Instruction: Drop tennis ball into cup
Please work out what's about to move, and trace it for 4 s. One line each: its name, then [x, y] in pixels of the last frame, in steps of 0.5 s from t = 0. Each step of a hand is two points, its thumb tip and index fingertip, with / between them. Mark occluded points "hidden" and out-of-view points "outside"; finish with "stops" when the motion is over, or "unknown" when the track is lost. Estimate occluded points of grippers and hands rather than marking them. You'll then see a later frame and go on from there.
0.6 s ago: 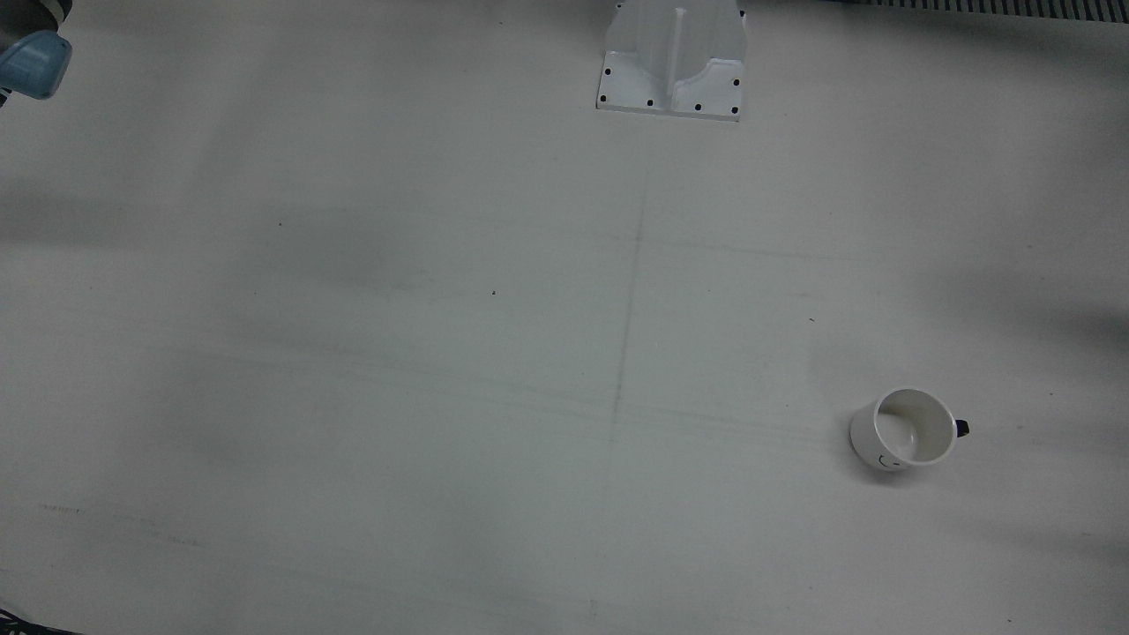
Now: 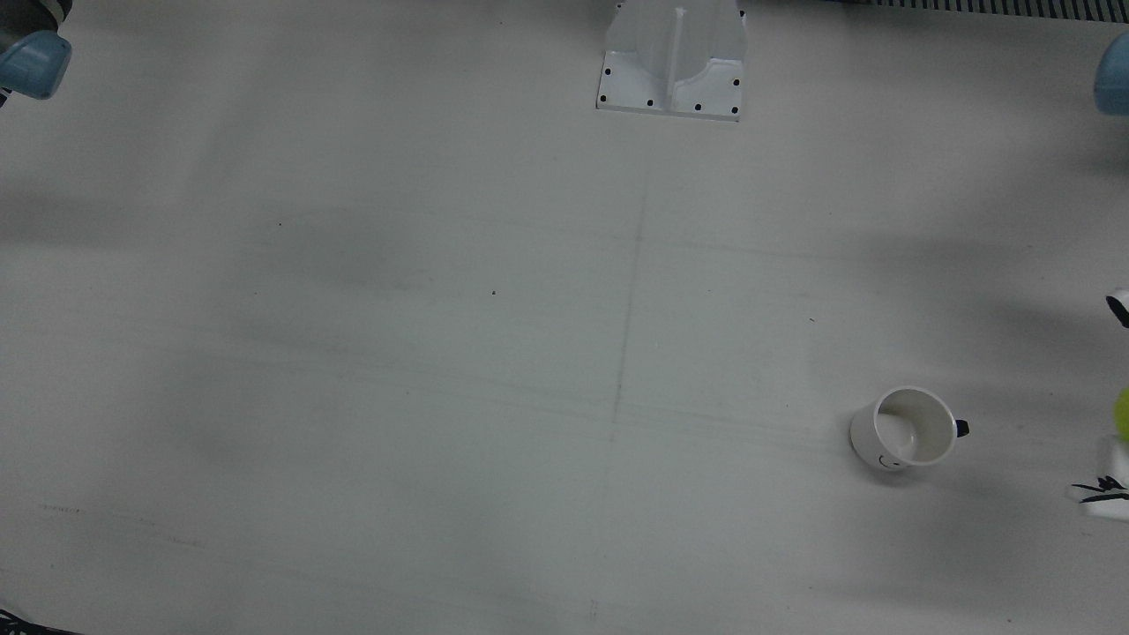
yellow tennis ball: [1127, 416] [1095, 421] [1062, 425] [1036, 427] [1050, 416] [1018, 402] [986, 392] [953, 410] [920, 427]
five-fingered robot hand: [1110, 296]/[1083, 506] [1065, 304]/[1037, 506] [1020, 311]/[991, 506] [985, 316]/[956, 507] [998, 307]/[976, 512] [974, 297]/[942, 492] [953, 289]/[916, 478] [952, 298]/[946, 509] [951, 308]/[977, 539]

